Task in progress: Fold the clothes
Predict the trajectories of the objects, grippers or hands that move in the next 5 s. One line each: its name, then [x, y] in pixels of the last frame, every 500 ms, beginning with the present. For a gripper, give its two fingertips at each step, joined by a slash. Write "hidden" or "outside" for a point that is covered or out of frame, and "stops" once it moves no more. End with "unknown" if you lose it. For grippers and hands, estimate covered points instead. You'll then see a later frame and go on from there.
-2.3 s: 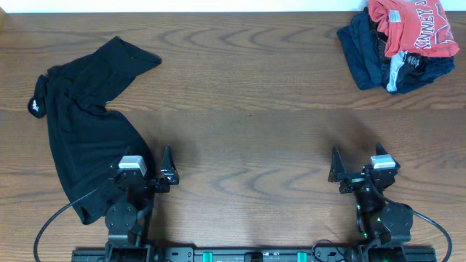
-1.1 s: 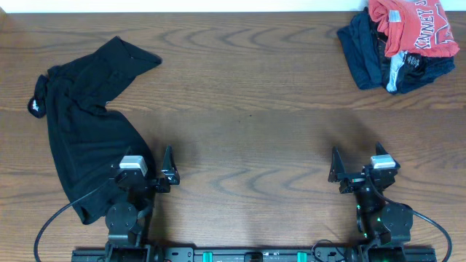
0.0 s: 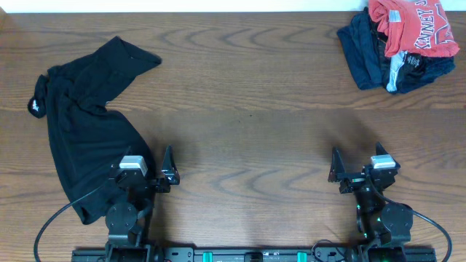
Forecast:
black t-shirt: [93, 127] [93, 127] [93, 127] [93, 127] [93, 127] [93, 127] [93, 127] [93, 127] [94, 126] [130, 104] [175, 87]
robot's left gripper: [133, 147]/[170, 148] [133, 147]/[170, 148] [136, 146]/[173, 148] [138, 145]/[174, 146] [131, 124]/[171, 122] [132, 126]/[172, 125] [130, 145]/[165, 139] [138, 159]/[157, 155] [149, 160]/[150, 159] [182, 74]/[183, 74] [247, 54]/[248, 54]
robot's right gripper: [335, 148]/[374, 144] [335, 148]/[374, 144] [331, 146]/[371, 139] [322, 151]/[360, 138] [326, 137]/[366, 124] [308, 116]/[340, 109] [299, 122]/[324, 117] [300, 121]/[323, 117] [303, 121]/[320, 118] [305, 118]/[320, 115] [320, 122]/[334, 120]

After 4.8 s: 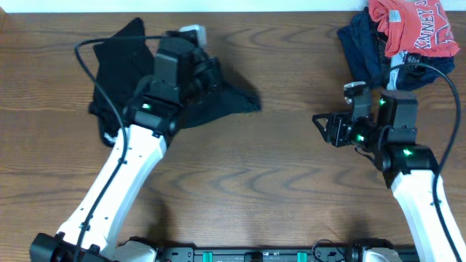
black t-shirt: [157, 89] [194, 90] [211, 97] [214, 98] [214, 98] [214, 98] [214, 98] [214, 99] [214, 99] [215, 102] [221, 118]
robot's left gripper: [224, 59]/[225, 59] [282, 65]/[283, 65] [272, 77]/[305, 86] [159, 104]/[198, 101] [131, 134]/[165, 121] [143, 141]/[168, 130] [155, 140]/[156, 140] [153, 137]/[154, 137] [153, 137]/[154, 137] [153, 137]/[154, 137] [149, 136]/[150, 136]
robot's right gripper: [315, 118]/[329, 116] [336, 127]/[351, 128] [347, 130]/[361, 131] [334, 127]/[350, 128] [293, 136]/[312, 133] [292, 135]/[309, 132] [296, 131]/[310, 129] [276, 139]/[294, 135] [275, 133]/[291, 130] [287, 130]/[288, 130] [302, 117]/[302, 117]

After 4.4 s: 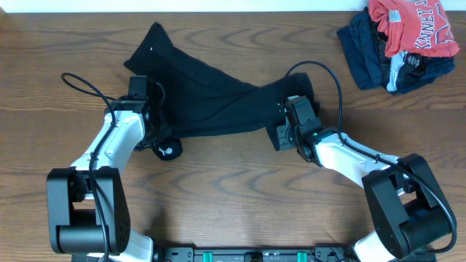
black t-shirt: [214, 99] [220, 115] [226, 130] [225, 153] [224, 159] [237, 129] [240, 111] [243, 110] [242, 120] [242, 123] [242, 124]
robot's left gripper: [153, 137]/[154, 137] [152, 140]/[152, 140] [129, 109]/[130, 109] [80, 125]/[81, 125] [84, 103]/[85, 103] [130, 51]/[131, 51] [158, 30]/[159, 30] [171, 34]/[171, 33] [167, 76]/[168, 76] [157, 85]/[174, 85] [145, 93]/[174, 92]
robot's right gripper: [286, 130]/[287, 130] [294, 124]/[294, 124] [350, 103]/[350, 103] [386, 126]/[386, 126] [379, 120]/[379, 120] [335, 70]/[335, 70] [329, 50]/[329, 50] [338, 57]/[338, 57] [343, 74]/[343, 74] [337, 77]/[361, 76] [330, 80]/[354, 79]

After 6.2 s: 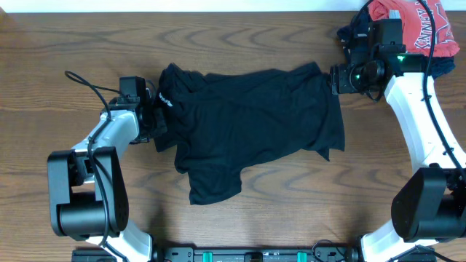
robot's left gripper: [154, 128]/[158, 127] [150, 125]/[151, 125] [119, 118]/[120, 118] [130, 108]/[131, 108] [134, 154]/[141, 150] [160, 182]/[169, 178] [182, 185]/[201, 179] [188, 198]/[204, 193] [196, 199]/[206, 196] [202, 199]/[207, 197] [200, 186]/[201, 186]
robot's right gripper: [329, 82]/[351, 81] [329, 82]/[351, 81] [328, 81]/[351, 80] [324, 86]/[353, 85] [350, 108]/[386, 119] [342, 122]/[375, 135] [339, 119]/[371, 130] [338, 123]/[370, 133] [338, 125]/[370, 135] [338, 127]/[369, 137] [339, 130]/[367, 139]

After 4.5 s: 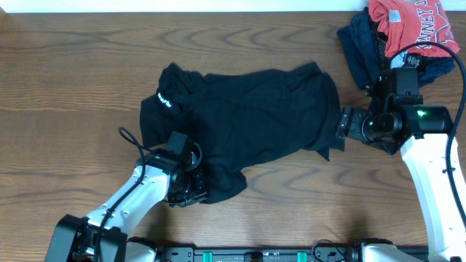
black t-shirt: [240, 124] [240, 121] [240, 118] [238, 117] [239, 120] [244, 127] [250, 129] stops
robot's left gripper: [202, 199]/[207, 197] [200, 186]/[201, 186] [181, 165]/[182, 164] [165, 148]/[166, 148] [167, 148]/[168, 148] [165, 151]/[166, 151] [164, 144]/[165, 144] [180, 109]/[181, 109] [176, 110]/[201, 107] [152, 116]/[185, 109] [139, 118]/[172, 109]
robot's right gripper: [338, 127]/[369, 137] [339, 130]/[367, 139] [319, 141]/[347, 146] [314, 155]/[334, 159] [315, 155]/[318, 156] [341, 171]/[341, 171] [353, 160]/[353, 160] [348, 143]/[348, 143] [335, 132]/[351, 137] [332, 139]/[365, 148] [331, 130]/[359, 139]

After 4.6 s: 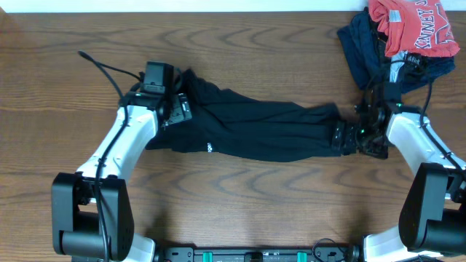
black t-shirt: [246, 126] [249, 126] [252, 125] [265, 123] [255, 124] stops
robot's left gripper: [147, 117]/[179, 109] [138, 118]/[170, 109] [134, 119]/[166, 110] [117, 122]/[150, 109] [117, 124]/[151, 112] [117, 126]/[151, 113] [118, 126]/[152, 114] [143, 130]/[175, 124] [163, 135]/[191, 133] [179, 133]/[195, 131] [191, 138]/[192, 138]
robot's right gripper: [332, 143]/[365, 152] [331, 128]/[357, 136] [335, 138]/[335, 138] [366, 109]/[366, 109] [321, 106]/[321, 106] [281, 122]/[293, 121] [250, 117]/[269, 111] [277, 114]/[306, 107] [299, 110]/[329, 106] [298, 108]/[328, 104] [310, 105]/[312, 105]

